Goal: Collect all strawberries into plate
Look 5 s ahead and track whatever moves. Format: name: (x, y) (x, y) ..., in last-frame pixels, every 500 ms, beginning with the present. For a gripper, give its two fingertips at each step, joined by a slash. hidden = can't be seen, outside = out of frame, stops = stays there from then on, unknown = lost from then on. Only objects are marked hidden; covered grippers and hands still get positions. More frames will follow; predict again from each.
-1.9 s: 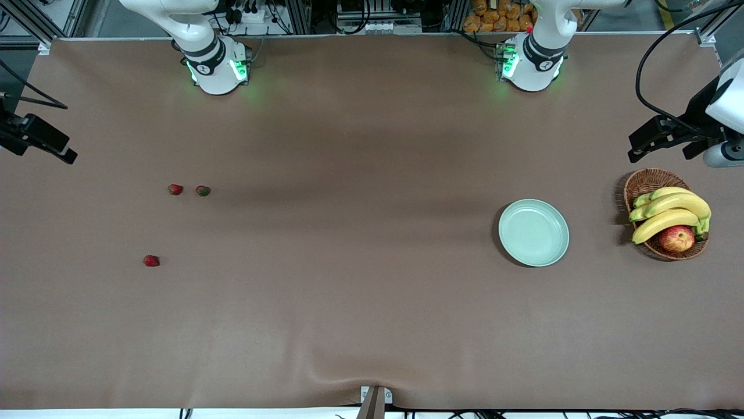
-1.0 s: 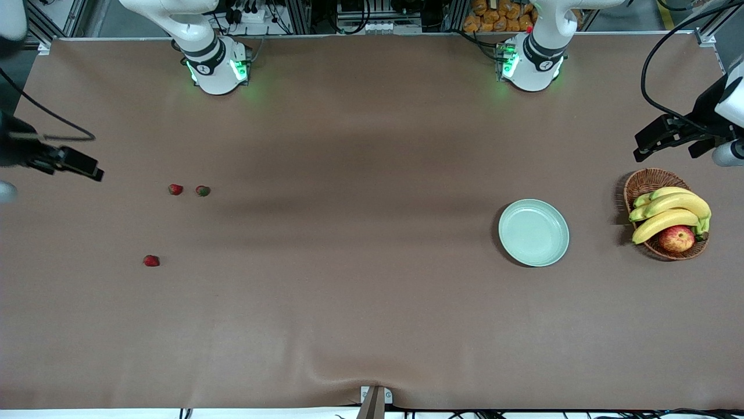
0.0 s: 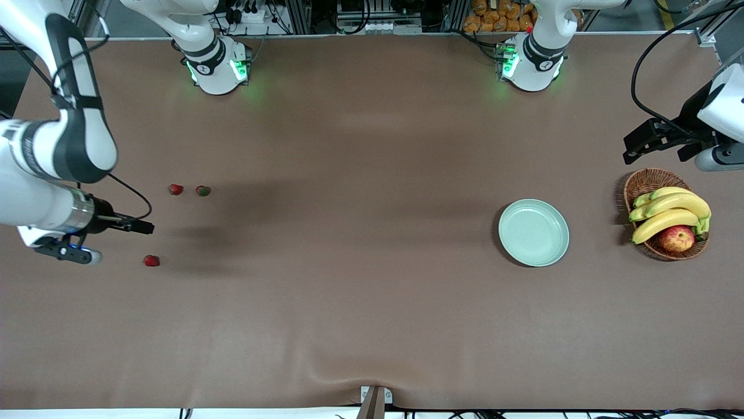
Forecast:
red strawberry: (151, 261) (151, 261) (151, 261) (151, 261) (151, 261) (162, 265) (211, 268) (297, 256) (362, 240) (403, 226) (412, 225)
robot's left gripper: (628, 161)/(678, 157) (626, 162)/(677, 158) (622, 162)/(672, 159) (620, 163)/(669, 160) (617, 162)/(666, 160) (616, 162)/(666, 160) (614, 162)/(664, 160) (608, 162)/(657, 160) (606, 162)/(654, 160) (604, 162)/(652, 160) (596, 162)/(643, 160)
robot's right gripper: (119, 222)/(151, 230) (120, 244)/(150, 250) (131, 260)/(157, 265) (136, 263)/(157, 266) (145, 262)/(157, 264) (152, 267)/(163, 269) (203, 270)/(213, 276) (295, 255)/(305, 263) (363, 239)/(371, 247) (405, 222)/(412, 229) (402, 215)/(417, 229)

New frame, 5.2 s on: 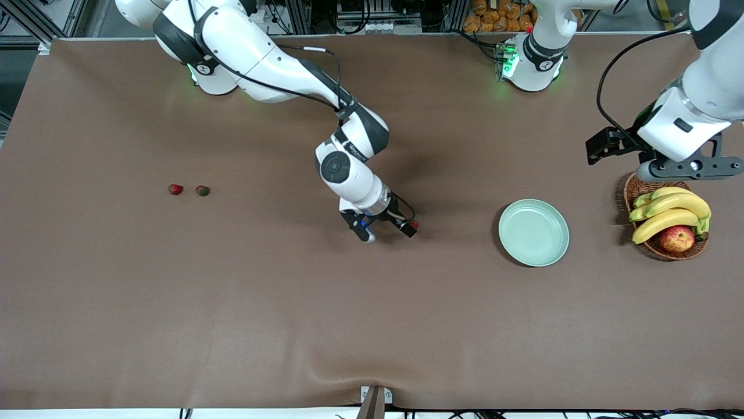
red strawberry: (413, 227) (413, 227) (413, 227) hidden hidden hidden hidden hidden hidden hidden (550, 247)
strawberry with green top: (202, 190) (202, 190) (202, 190) (202, 190) (202, 190) (202, 190) (202, 190) (202, 190) (205, 196) (209, 207) (232, 220)
robot's left gripper: (591, 161)/(639, 160) (532, 191)/(575, 191) (444, 226)/(480, 224) (400, 226)/(432, 221) (402, 230)/(426, 226) (403, 228)/(419, 225) (418, 232)/(428, 230) (495, 230)/(506, 227) (529, 231)/(540, 230) (530, 239)/(560, 236) (539, 228)/(578, 222)
robot's right gripper: (395, 214)/(414, 233) (358, 227)/(377, 250) (278, 220)/(303, 243) (220, 206)/(249, 220) (178, 196)/(210, 201) (168, 199)/(197, 201) (177, 196)/(202, 198) (188, 193)/(209, 195) (196, 191)/(206, 191) (192, 202)/(201, 203) (226, 223)/(235, 226)

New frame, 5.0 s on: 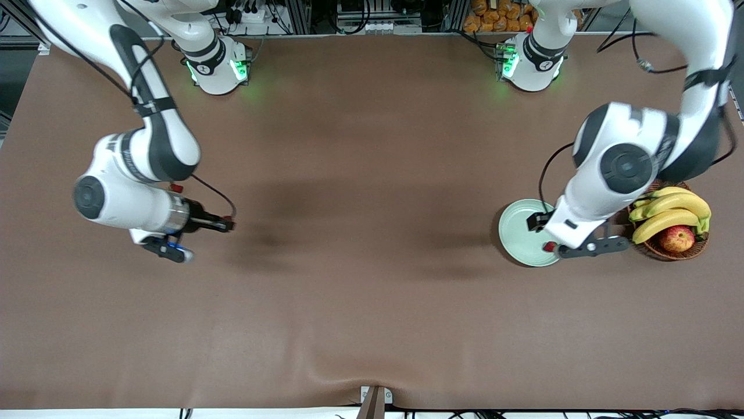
strawberry with green top: (227, 220) (318, 224) (382, 222) hidden (396, 211) (396, 211) hidden hidden hidden hidden hidden
robot's left gripper: (537, 230)/(575, 224) (555, 218)/(597, 210) (537, 211)/(579, 204) (491, 230)/(528, 223) (467, 229)/(501, 222) (418, 219)/(449, 213) (382, 212)/(409, 209) (386, 214)/(406, 212) (403, 227)/(414, 225) (470, 231)/(482, 230) (521, 223)/(533, 223)
robot's right gripper: (222, 222)/(231, 225) (313, 225)/(322, 231) (382, 224)/(389, 230) (399, 208)/(412, 218) (376, 213)/(397, 232) (291, 213)/(317, 234) (219, 211)/(250, 227) (164, 208)/(195, 213) (135, 200)/(164, 201) (146, 192)/(173, 194) (158, 187)/(180, 188)

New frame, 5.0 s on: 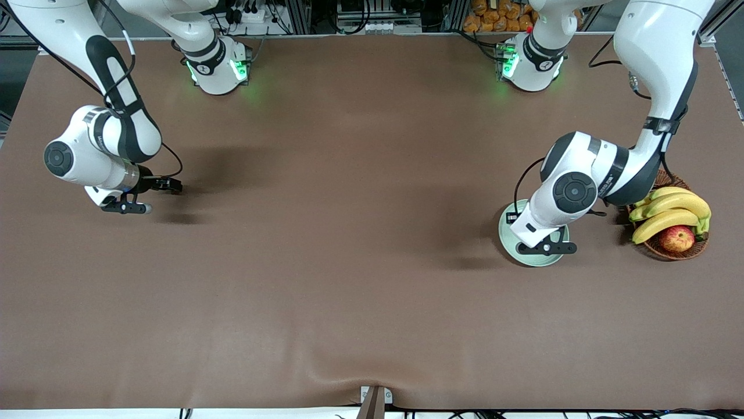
red strawberry: (176, 189) (176, 189) (176, 189) hidden hidden hidden (405, 211) (415, 212) (419, 213) hidden hidden
robot's left gripper: (521, 224)/(533, 223) (537, 226)/(558, 224) (554, 221)/(593, 214) (583, 214)/(628, 204) (585, 208)/(630, 197) (578, 205)/(624, 195) (537, 217)/(576, 207) (485, 216)/(519, 205) (455, 216)/(484, 200) (435, 222)/(456, 199) (417, 223)/(432, 199)
robot's right gripper: (158, 187)/(180, 188) (166, 187)/(181, 187) (175, 191)/(184, 191) (200, 210)/(209, 212) (280, 212)/(289, 216) (367, 217)/(375, 223) (408, 210)/(415, 216) (411, 204)/(427, 216) (379, 228)/(398, 249) (320, 242)/(340, 266) (248, 249)/(271, 272)

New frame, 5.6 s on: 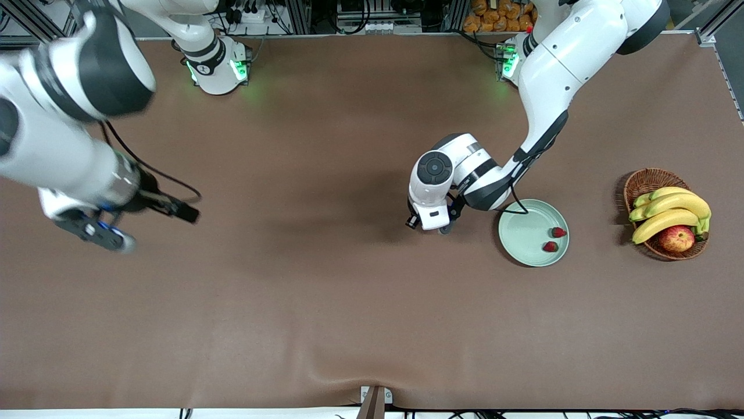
robot's left gripper: (415, 223)/(425, 206) (417, 222)/(421, 214) (471, 238)/(478, 229) (513, 235)/(522, 229) (522, 245)/(546, 231) (547, 241)/(583, 222) (576, 217)/(621, 205) (620, 167)/(669, 158) (634, 135)/(679, 126) (629, 116)/(675, 107) (630, 130)/(679, 120)
robot's right gripper: (161, 204)/(198, 219) (101, 155)/(146, 167) (103, 145)/(148, 154) (102, 153)/(144, 162) (61, 159)/(103, 164) (53, 157)/(96, 162) stops

